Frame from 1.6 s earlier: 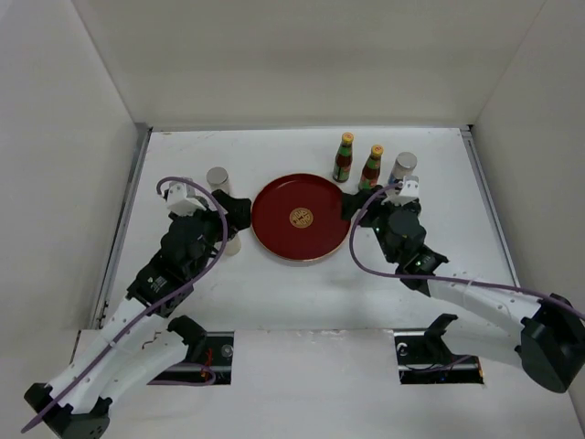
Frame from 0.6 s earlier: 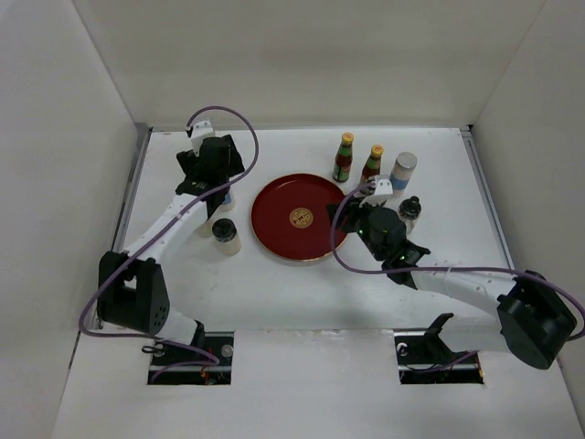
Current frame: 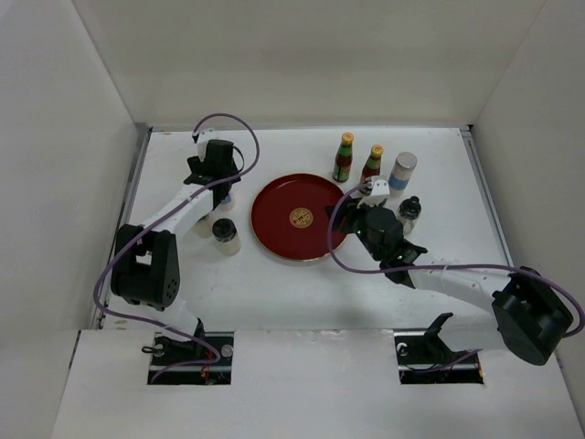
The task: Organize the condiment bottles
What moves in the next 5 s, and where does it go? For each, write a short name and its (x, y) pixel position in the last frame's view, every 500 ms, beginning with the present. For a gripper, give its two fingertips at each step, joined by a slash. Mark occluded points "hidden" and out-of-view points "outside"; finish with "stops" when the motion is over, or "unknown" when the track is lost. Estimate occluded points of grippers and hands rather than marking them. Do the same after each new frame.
silver-lidded jar with blue label: (221, 188) (244, 185) (266, 182) (282, 180) stops
dark-topped spice grinder: (226, 236) (226, 236) (226, 236) (226, 236) (226, 236) hidden hidden hidden hidden (270, 211) (270, 211)
robot's left gripper: (208, 181)/(228, 174) (230, 149)/(252, 143) (270, 174)/(290, 173) (266, 167)/(299, 167) (214, 206)/(242, 199) (212, 234)/(243, 228) (209, 229)/(235, 221) (224, 213)/(246, 208) (261, 198)/(282, 197) (246, 191)/(281, 187) (177, 213)/(208, 194)

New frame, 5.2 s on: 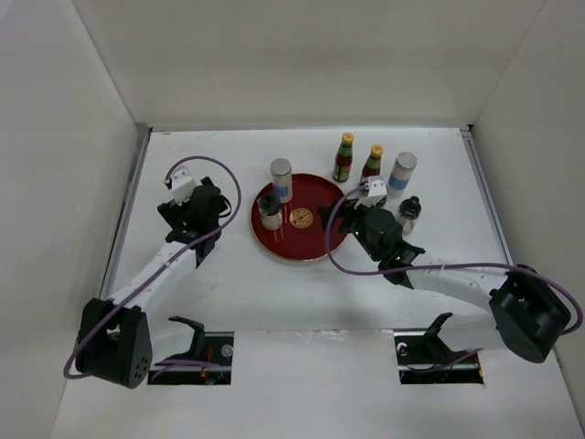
yellow-capped sauce bottle: (344, 157) (344, 157) (344, 157) (344, 157) (344, 157) (344, 157) (344, 157) (344, 157) (344, 157) (341, 156) (317, 157)
robot's left gripper: (179, 216)/(209, 198) (185, 210)/(207, 197) (203, 198)/(225, 188) (236, 217)/(260, 215) (272, 218)/(294, 220) (269, 216)/(301, 217) (247, 223)/(255, 222) (233, 234)/(244, 231) stops
robot's right gripper: (318, 207)/(341, 203) (316, 209)/(339, 205) (316, 209)/(339, 204) (320, 204)/(344, 200) (330, 201)/(354, 199) (349, 192)/(365, 191) (347, 141)/(366, 142) (337, 133)/(362, 132) (340, 137)/(353, 137) (344, 133)/(355, 132) (308, 137)/(320, 134)

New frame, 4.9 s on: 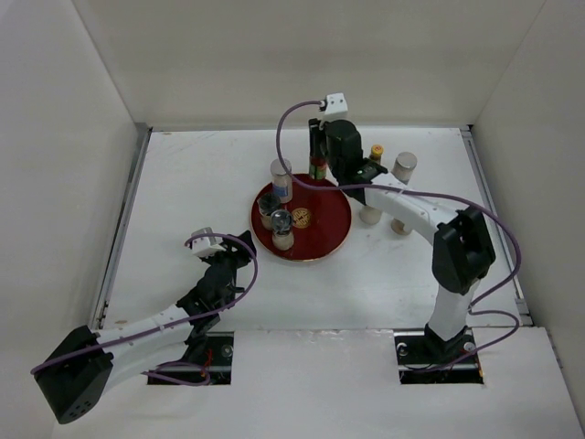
yellow-capped sauce bottle: (318, 155) (310, 170) stops
yellow-capped sauce bottle: (371, 170) (371, 170) (371, 170) (371, 170) (371, 170) (371, 162) (333, 181) (309, 193) (300, 197) stops
robot's right gripper: (313, 133)/(325, 131) (303, 152)/(314, 149) (302, 152)/(327, 148) (369, 133)/(394, 137) (368, 144)/(379, 145) (367, 136)/(379, 137) (322, 152)/(334, 151) (294, 172)/(305, 170) (283, 166)/(306, 162) (360, 165)/(388, 169) (363, 191)/(390, 195)

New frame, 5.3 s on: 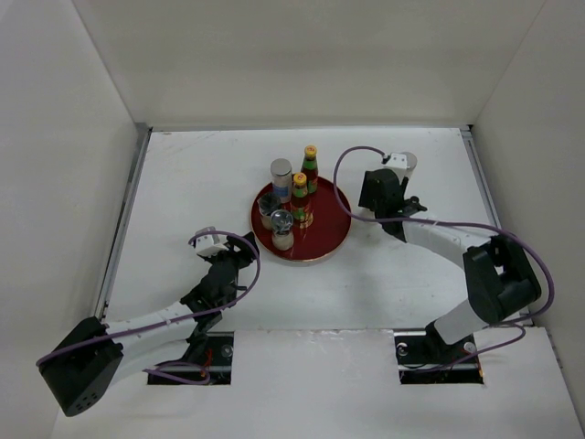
black-capped white shaker: (373, 206) (344, 195) (327, 190) (327, 190) (327, 190) (327, 190) (327, 190) hidden (327, 190) stops
silver-lidded jar with blue label: (401, 174) (401, 174) (401, 174) (401, 174) (401, 174) (359, 194) (315, 217) stops
black-capped beige shaker: (407, 215) (407, 215) (407, 215) (407, 215) (407, 215) (407, 215) (407, 215) (407, 215) hidden (385, 209) (352, 201)
robot's right gripper: (367, 193)/(387, 196) (326, 175)/(346, 175) (318, 176)/(345, 176) (392, 146)/(420, 156) (395, 158)/(414, 163) (354, 172)/(376, 172) (303, 210)/(323, 205) (311, 198)/(339, 193) (396, 196)/(426, 205) (401, 202)/(421, 210) (345, 187)/(366, 189)

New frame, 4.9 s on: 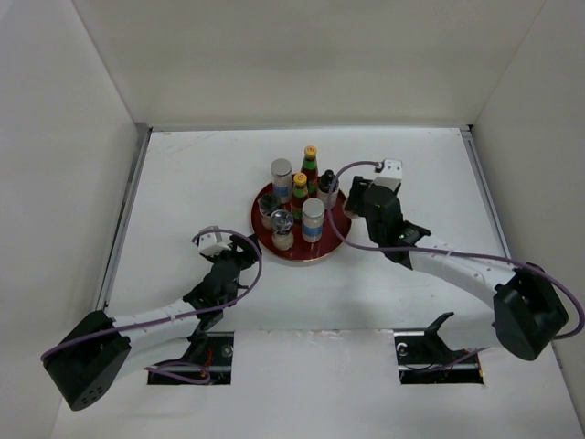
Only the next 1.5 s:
black-capped beige shaker: (355, 200) (334, 208) stops
robot's left gripper: (236, 241)/(254, 234) (232, 241)/(255, 232) (229, 241)/(257, 231) (237, 230)/(268, 222)
robot's right gripper: (352, 189)/(374, 191) (329, 198)/(349, 198) (337, 189)/(367, 193) (391, 206)/(420, 218)

